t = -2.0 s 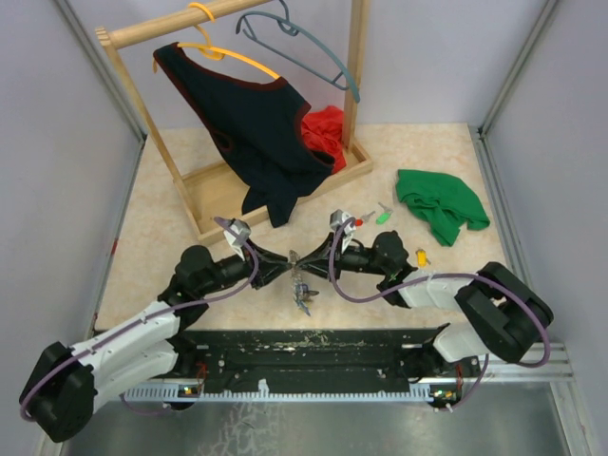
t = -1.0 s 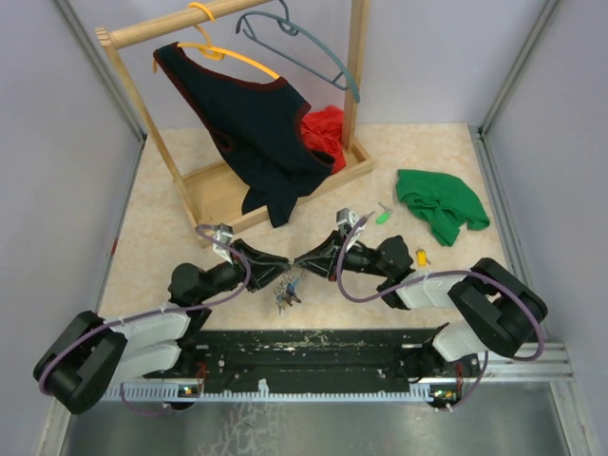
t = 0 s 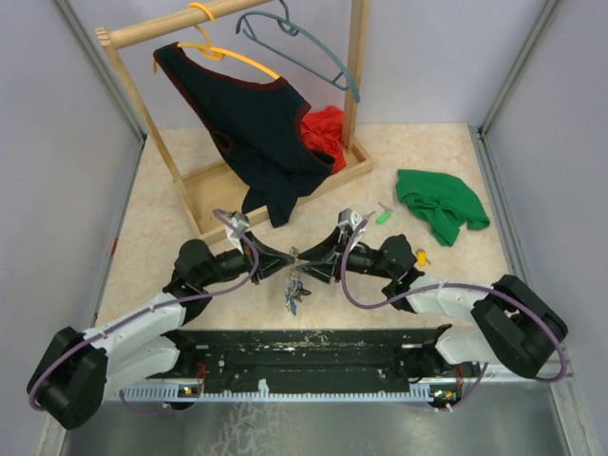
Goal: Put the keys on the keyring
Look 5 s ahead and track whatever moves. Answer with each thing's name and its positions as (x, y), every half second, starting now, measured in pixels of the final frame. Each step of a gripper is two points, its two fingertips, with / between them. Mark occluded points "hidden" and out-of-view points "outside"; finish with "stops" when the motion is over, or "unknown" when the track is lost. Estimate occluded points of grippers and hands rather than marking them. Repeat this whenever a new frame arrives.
large keyring with blue tags: (295, 282) (293, 273) (286, 274) (285, 286) (287, 288) (289, 289) (292, 286) (296, 275) stops
robot's left gripper: (293, 257)/(293, 257) (293, 252)/(293, 252) (292, 260)/(292, 260) (293, 268)/(293, 268) (295, 271)/(295, 271) (296, 271)/(296, 271) (296, 273)/(297, 275) (291, 275)/(294, 280) (296, 264)/(298, 273) (300, 262)/(302, 270) (303, 258)/(304, 263)
robot's right gripper: (296, 265)/(298, 256) (310, 268)/(316, 255) (309, 266)/(314, 253) (301, 269)/(304, 256) (297, 271)/(297, 263) (295, 271)/(295, 269) (300, 270)/(300, 269) (306, 262)/(306, 261) (310, 261)/(310, 260) (306, 260)/(306, 259) (304, 261)/(304, 261)

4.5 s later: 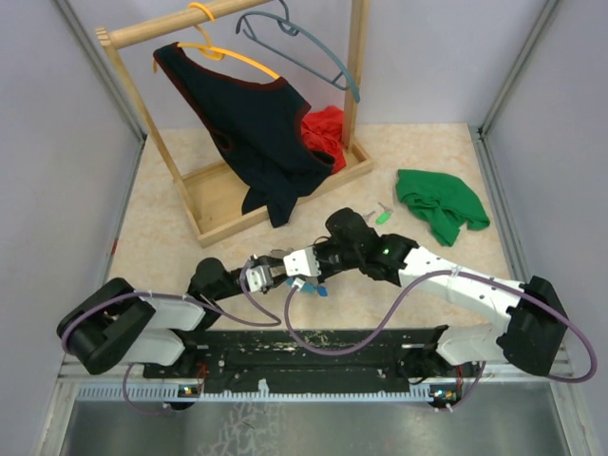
robot's left gripper: (300, 261)/(302, 269) (303, 259)/(304, 263) (303, 262)/(303, 262) (296, 269)/(296, 269) (297, 257)/(297, 257) (296, 256)/(296, 256) (296, 260)/(296, 260) stops
robot's right gripper: (306, 260)/(306, 260) (304, 262)/(304, 261) (306, 261)/(305, 256) (315, 267)/(324, 239) (317, 262)/(337, 233) (316, 260)/(332, 235) (307, 259)/(311, 243) (300, 261)/(301, 250) (299, 262)/(299, 257) stops

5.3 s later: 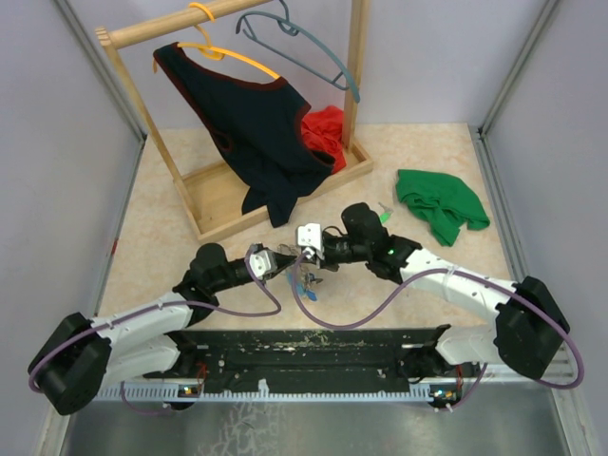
robot's right gripper: (298, 260)/(298, 259) (299, 260)/(299, 259) (299, 260)/(299, 260) (299, 261)/(299, 260) (309, 263)/(318, 243) (326, 265)/(351, 247) (370, 249)/(396, 247) (363, 242)/(381, 236) (321, 253)/(326, 244) (301, 252)/(305, 242) (298, 251)/(301, 243)

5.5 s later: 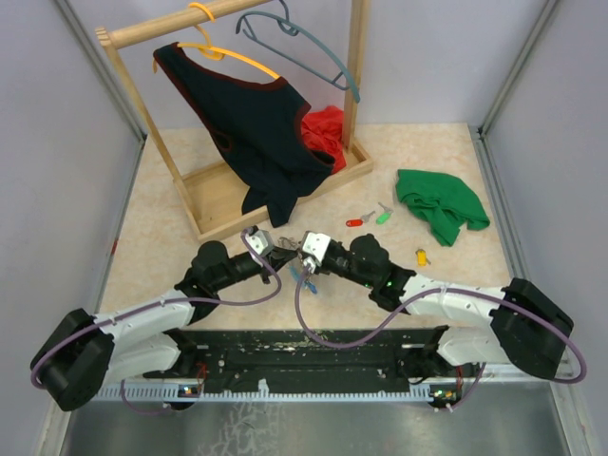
robot's right gripper: (296, 247)/(298, 243) (296, 247)/(297, 243) (297, 246)/(298, 245) (298, 245)/(298, 245) (298, 247)/(298, 246) (298, 247)/(298, 247) (299, 248)/(299, 248) (301, 250)/(301, 249) (309, 252)/(326, 235) (359, 248)/(384, 245) (406, 250)/(423, 254)

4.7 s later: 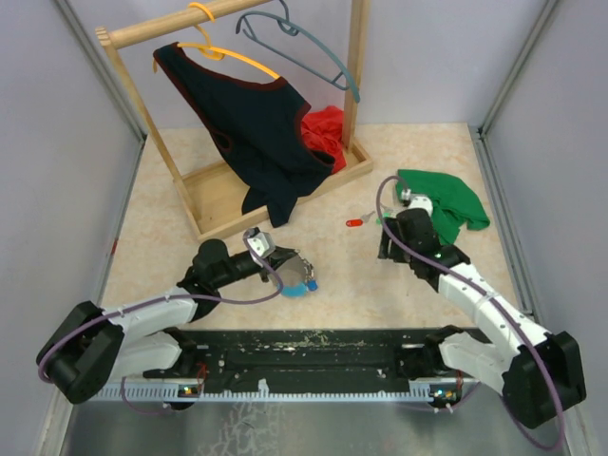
key with yellow tag: hidden hidden (422, 259) (419, 258) (394, 258) (364, 269) (360, 270) (356, 271) hidden hidden hidden
robot's right gripper: (382, 247)/(405, 248) (410, 251)/(424, 254) (415, 248)/(425, 249) (419, 248)/(421, 248) (389, 253)/(389, 253) (354, 269)/(355, 269) (350, 270)/(351, 269) (348, 267)/(351, 266) (347, 261)/(352, 259) (345, 264)/(350, 261) (348, 268)/(351, 266)

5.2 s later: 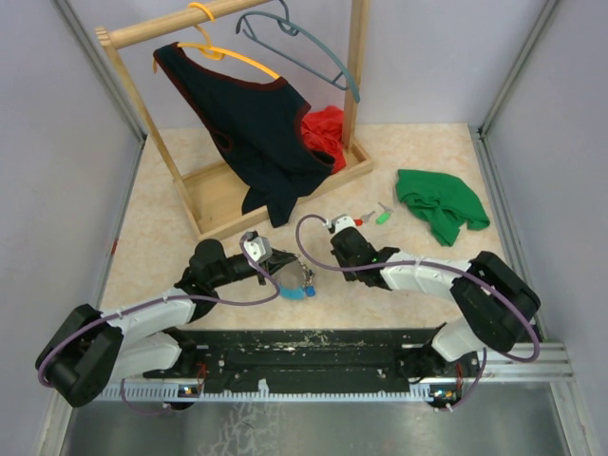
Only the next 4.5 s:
key with yellow tag: hidden hidden (333, 259) (329, 259) (320, 264) (309, 275) (306, 276) stops
robot's left gripper: (296, 256)/(296, 256) (296, 257)/(296, 257) (296, 257)/(296, 257) (296, 260)/(296, 260) (297, 267)/(297, 267) stops
robot's right gripper: (348, 268)/(350, 266) (347, 267)/(348, 266) (340, 261)/(340, 261) (326, 252)/(326, 251) (317, 261)/(317, 260) (308, 268)/(308, 267) stops

